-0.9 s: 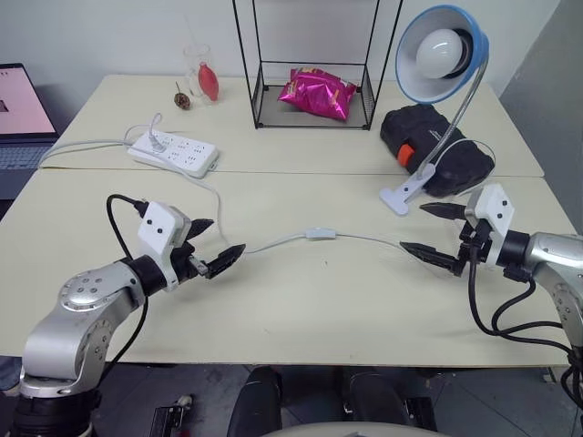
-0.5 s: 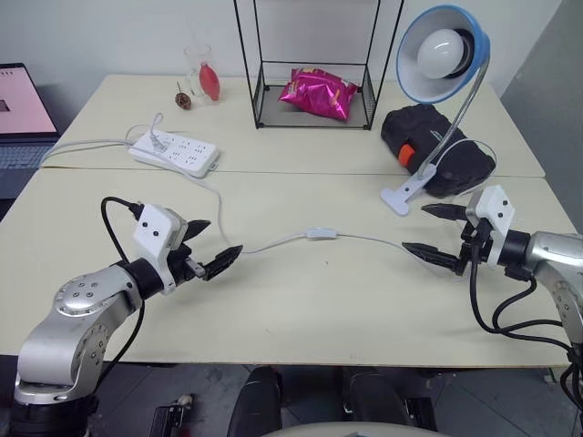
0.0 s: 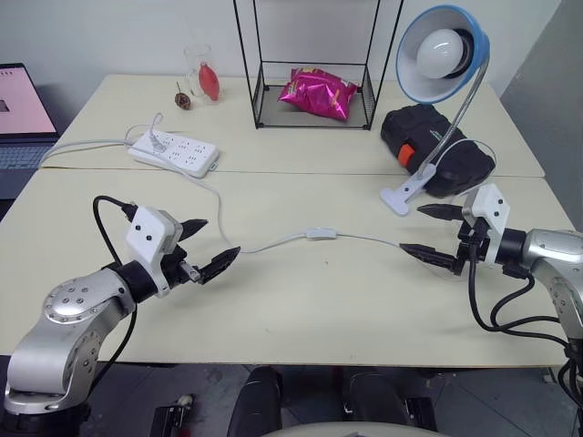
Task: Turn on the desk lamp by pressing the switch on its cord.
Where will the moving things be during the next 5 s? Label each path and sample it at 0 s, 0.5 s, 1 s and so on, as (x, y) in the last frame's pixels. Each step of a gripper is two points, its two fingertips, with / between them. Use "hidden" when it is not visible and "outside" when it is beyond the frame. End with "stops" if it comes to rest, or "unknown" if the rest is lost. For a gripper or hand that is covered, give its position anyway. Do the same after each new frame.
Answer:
white inline cord switch: (321, 234) (321, 234) (321, 234) (321, 234) (323, 236) (329, 221) (337, 203) (336, 200) stops
left gripper: (209, 221)/(240, 247) (242, 216)/(271, 238) (267, 222)/(291, 239) (291, 229)/(310, 241) (313, 237)/(320, 242) (315, 219)/(324, 227) (322, 200)/(332, 213) stops
right gripper: (416, 208)/(399, 245) (410, 217)/(394, 255) (404, 223)/(388, 262) (399, 229)/(381, 269) (395, 232)/(377, 273) (394, 231)/(373, 267) (354, 243)/(348, 244) (341, 218)/(338, 208) (335, 201)/(331, 192) stops

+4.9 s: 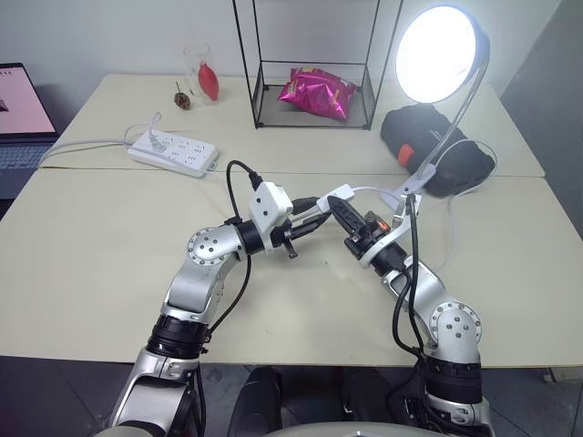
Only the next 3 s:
white inline cord switch: (335, 197) (335, 197) (327, 198) (334, 222) (337, 227) (335, 223) (334, 221)
left gripper: (320, 198)/(331, 212) (320, 198)/(331, 211) (313, 198)/(324, 211) (322, 220)/(331, 232) (323, 222)/(335, 242) (282, 200)/(303, 230) (234, 195)/(261, 228)
right gripper: (331, 202)/(328, 196) (332, 203)/(329, 192) (359, 244)/(332, 262) (391, 226)/(368, 262) (393, 221)/(371, 257) (396, 213)/(373, 250) (402, 212)/(382, 249)

